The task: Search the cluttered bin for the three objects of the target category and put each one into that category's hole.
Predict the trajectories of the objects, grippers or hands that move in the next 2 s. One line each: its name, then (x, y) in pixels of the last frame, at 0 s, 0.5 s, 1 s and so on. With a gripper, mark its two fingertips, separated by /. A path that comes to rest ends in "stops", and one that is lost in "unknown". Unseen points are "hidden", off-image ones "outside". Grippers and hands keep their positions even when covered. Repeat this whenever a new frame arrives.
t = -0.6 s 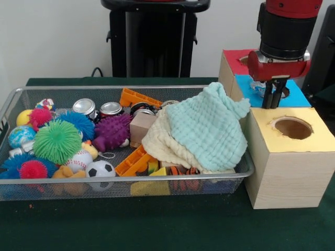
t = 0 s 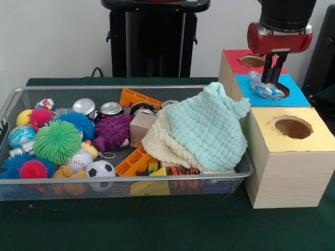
black two-finger gripper: (265, 82)/(273, 83) (277, 60)/(285, 60) (285, 51)/(292, 51) (279, 48)/(286, 48) (274, 48)/(282, 48)

